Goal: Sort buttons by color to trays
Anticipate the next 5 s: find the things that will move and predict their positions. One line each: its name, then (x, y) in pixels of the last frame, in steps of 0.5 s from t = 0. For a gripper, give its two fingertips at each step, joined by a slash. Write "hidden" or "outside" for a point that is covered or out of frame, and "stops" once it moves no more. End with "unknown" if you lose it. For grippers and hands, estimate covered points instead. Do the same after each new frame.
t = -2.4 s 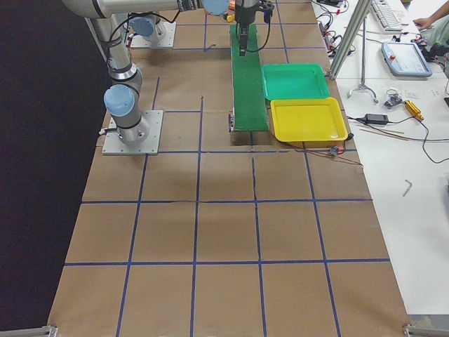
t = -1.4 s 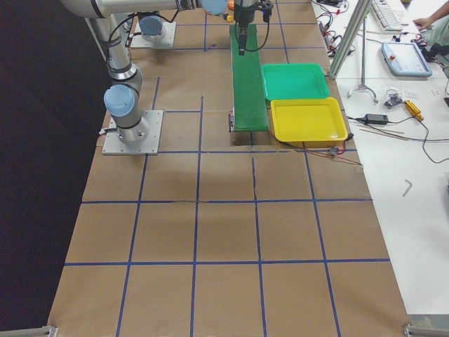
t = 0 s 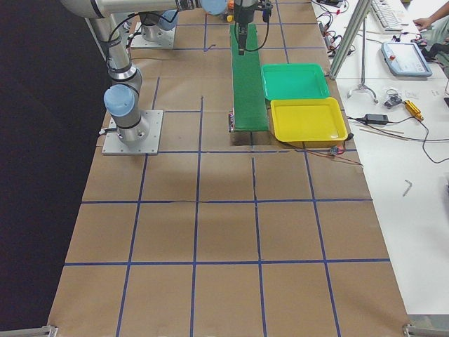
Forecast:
orange cylinder: hidden hidden hidden hidden hidden hidden hidden hidden (248, 32) (244, 38) (242, 44)
robot's left gripper: outside outside/(217, 5) (203, 5)/(211, 11) (205, 8)/(210, 12) (209, 3)/(213, 7) outside (241, 5)/(248, 7) (246, 24)/(253, 26) (240, 35)/(248, 37) (237, 35)/(247, 38) (240, 20)/(253, 24)
robot's right gripper: (242, 41)/(241, 54) (242, 41)/(241, 54) (242, 41)/(241, 54) (242, 41)/(241, 54) (242, 41)/(241, 54) (242, 41)/(241, 54) (242, 41)/(241, 54) (242, 41)/(241, 54) (239, 42)/(245, 55) (233, 48)/(249, 58) (227, 58)/(247, 63)

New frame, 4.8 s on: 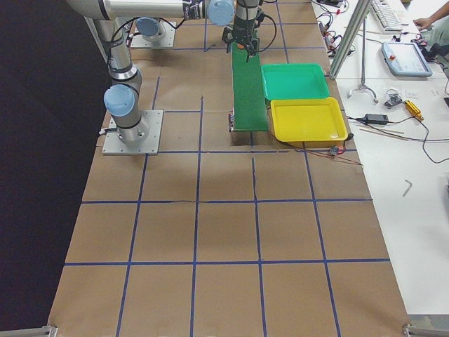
orange cylinder: (242, 43) (243, 48) (243, 52) (244, 57) (245, 63) (245, 70) (246, 77) (247, 84) (247, 92) (248, 100) (248, 107)
robot's left gripper: (239, 26)/(253, 30) (240, 9)/(250, 14) outside/(242, 5) outside/(234, 4) (237, 5)/(231, 9) (237, 6)/(234, 8) (249, 4)/(245, 6) (259, 18)/(252, 19) (254, 30)/(246, 31) (246, 34)/(238, 34) (248, 33)/(237, 34)
robot's right gripper: (227, 55)/(246, 62) (229, 64)/(249, 67) (233, 63)/(252, 61) (234, 58)/(252, 56) stops

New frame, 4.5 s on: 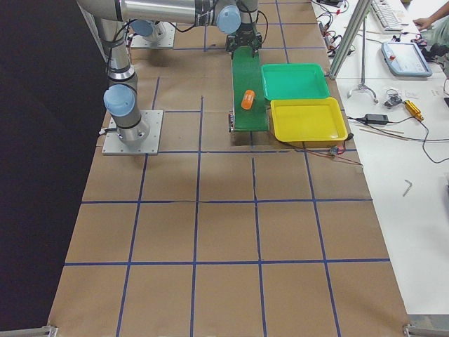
orange cylinder: (248, 100) (248, 107) (249, 115) (250, 122) (245, 145) (243, 152) (240, 156) stops
orange cylinder: hidden hidden hidden (244, 47) (245, 51) (245, 58) (246, 65) (247, 71) (247, 76) (248, 82) (248, 88)
robot's left gripper: (246, 34)/(238, 34) (248, 33)/(237, 34) (253, 23)/(238, 25) (249, 5)/(235, 8) outside/(228, 0) (231, 1)/(218, 2) (227, 9)/(215, 7) (224, 12)/(212, 11) (223, 11)/(217, 11) (233, 2)/(227, 2) (246, 7)/(240, 8)

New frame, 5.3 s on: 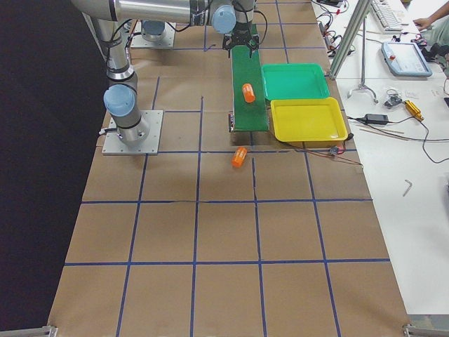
orange cylinder: (248, 93) (249, 101) (250, 109) (251, 119) (255, 134) (258, 148) (261, 155) stops
green push button: hidden hidden hidden hidden hidden hidden (247, 58) (248, 65) (255, 65) (263, 64) (280, 71)
robot's left gripper: (249, 20)/(242, 20) (247, 30)/(240, 30) (253, 13)/(239, 14) (246, 4)/(233, 3) (241, 7)/(228, 5) (242, 12)/(229, 10) (240, 16)/(230, 14) (239, 15)/(233, 14) (243, 10)/(237, 10) (247, 15)/(241, 15) (246, 26)/(240, 26)
robot's right gripper: (230, 57)/(249, 57) (230, 57)/(249, 57) (229, 58)/(248, 58) (231, 58)/(250, 58) (240, 54)/(257, 52) (244, 49)/(261, 47) (242, 55)/(258, 54) (240, 65)/(256, 65) (244, 70)/(252, 70) (256, 67)/(263, 66) (280, 74)/(288, 73)

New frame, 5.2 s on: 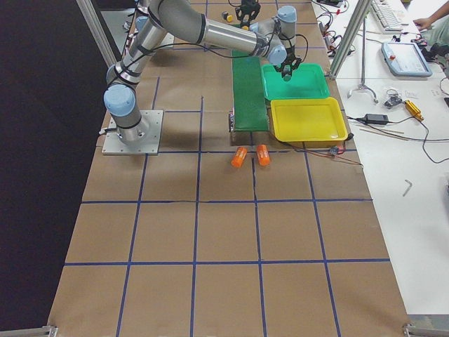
green push button: (287, 74) (287, 78) (287, 81) (287, 84) (287, 84) (287, 84) (287, 84) (287, 84) (287, 84) hidden hidden
yellow push button: (246, 26) (246, 33) (246, 39) (246, 45) (246, 50) (247, 55) (248, 60) (253, 64) (270, 75) (292, 98) (296, 121)
yellow push button: (227, 17) hidden hidden hidden hidden hidden hidden hidden hidden (248, 20) (246, 28)
robot's left gripper: (247, 26)/(240, 26) (251, 17)/(237, 18) (239, 5)/(226, 7) (236, 9)/(224, 12) (233, 15)/(222, 17) (230, 17)/(219, 19) (227, 18)/(218, 20) (228, 16)/(222, 18) (242, 10)/(236, 11) (249, 24)/(243, 24) (246, 28)/(239, 28)
robot's right gripper: (283, 77)/(291, 76) (279, 74)/(296, 72) (264, 58)/(282, 58) (246, 51)/(264, 51) (241, 46)/(258, 46) (239, 53)/(255, 52) (242, 64)/(256, 64) (251, 68)/(256, 68) (267, 76)/(274, 75) (293, 100)/(300, 99) (293, 115)/(306, 113)

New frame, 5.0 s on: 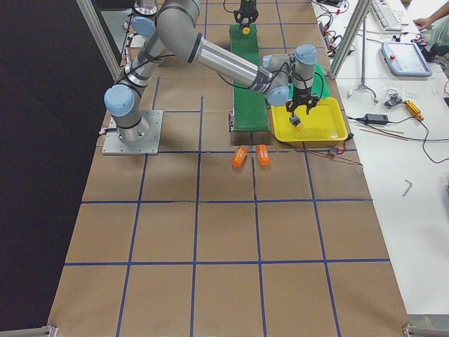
yellow push button: (246, 28) (245, 36) (245, 43) (245, 48) (246, 53) (246, 59) (249, 66) (267, 76) (286, 86) (302, 97) (311, 105)
robot's left gripper: (246, 28)/(239, 28) (252, 18)/(237, 19) outside/(237, 0) outside/(238, 1) outside/(243, 6) (248, 6)/(245, 11) (249, 5)/(247, 8) (255, 5)/(251, 7) (254, 17)/(248, 18) (244, 29)/(237, 29) (243, 32)/(236, 32)
robot's right gripper: (293, 115)/(306, 113) (281, 89)/(300, 88) (258, 58)/(276, 57) (246, 47)/(263, 46) (238, 46)/(255, 45) (237, 57)/(253, 55) (241, 65)/(257, 63) (251, 68)/(259, 68) (273, 79)/(281, 77) (300, 100)/(308, 97) (305, 108)/(316, 103)

